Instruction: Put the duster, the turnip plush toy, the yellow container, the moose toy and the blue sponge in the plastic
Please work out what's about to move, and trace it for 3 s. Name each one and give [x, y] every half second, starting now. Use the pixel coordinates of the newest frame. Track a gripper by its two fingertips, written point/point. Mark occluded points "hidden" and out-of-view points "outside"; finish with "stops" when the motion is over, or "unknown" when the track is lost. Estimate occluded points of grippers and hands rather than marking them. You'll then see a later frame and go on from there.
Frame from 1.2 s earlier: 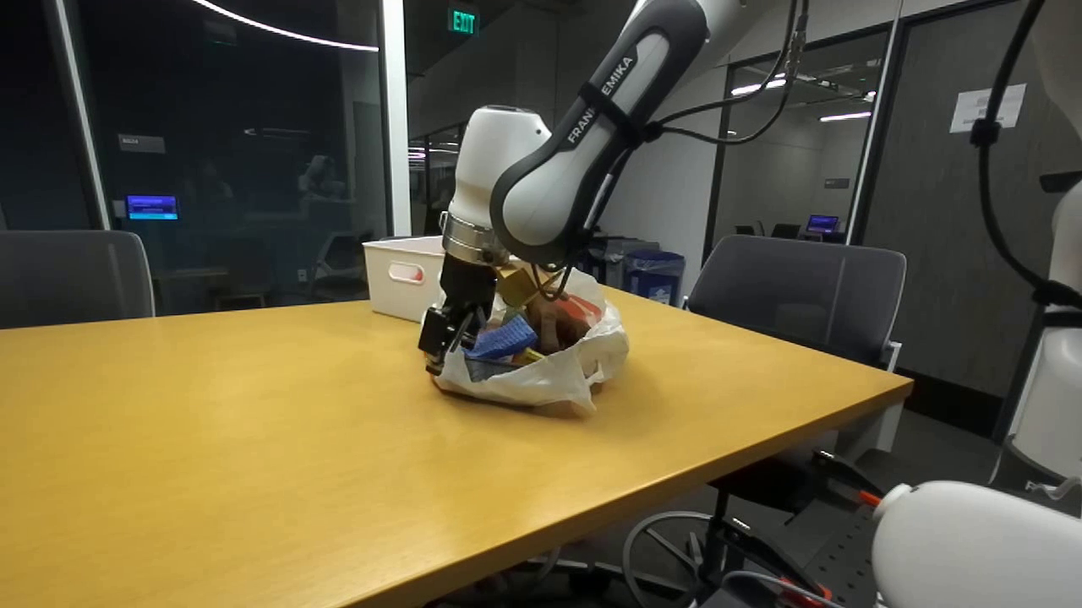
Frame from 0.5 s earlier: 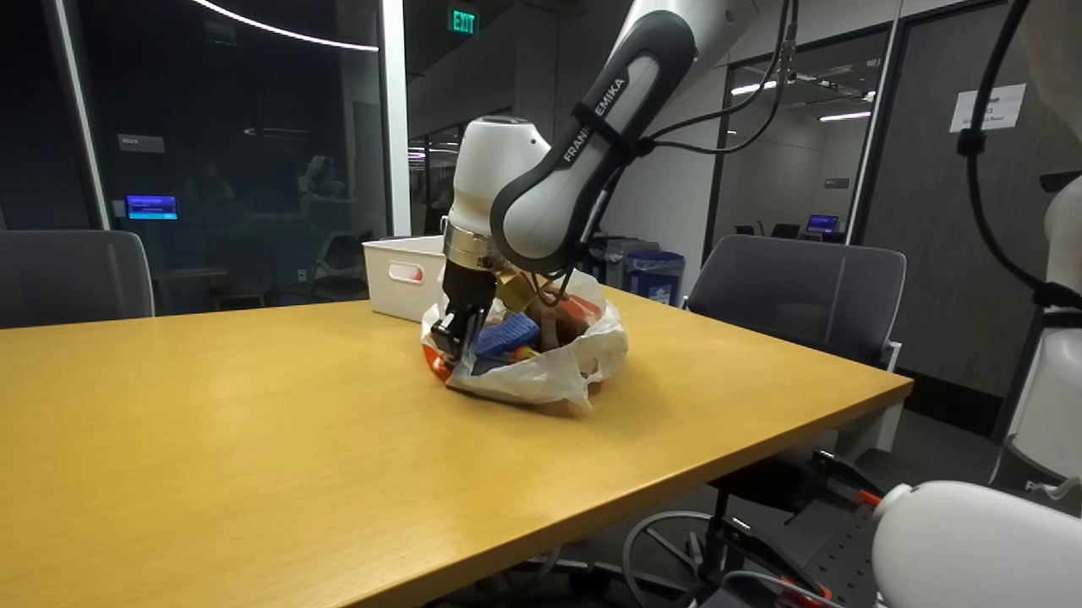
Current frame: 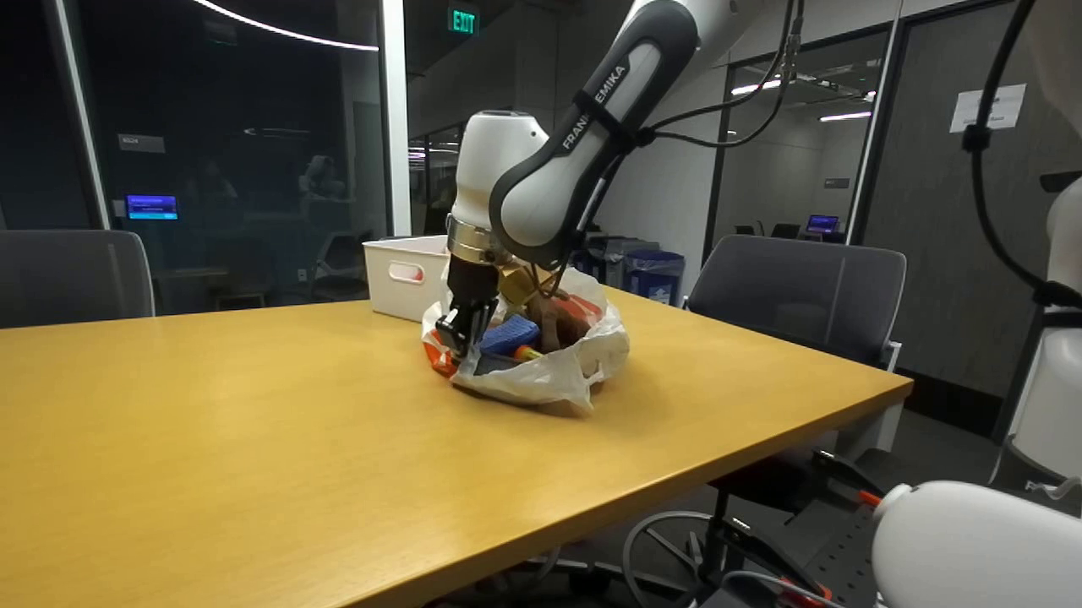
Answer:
white and orange plastic bag: [531, 343] [538, 333] [545, 322] [551, 314] stops
gripper: [463, 359]/[458, 363] [497, 299]/[493, 301] [529, 238]/[525, 241] [545, 253]/[534, 261] [580, 253]/[553, 269] [619, 249]/[596, 259] [616, 249]/[606, 253]

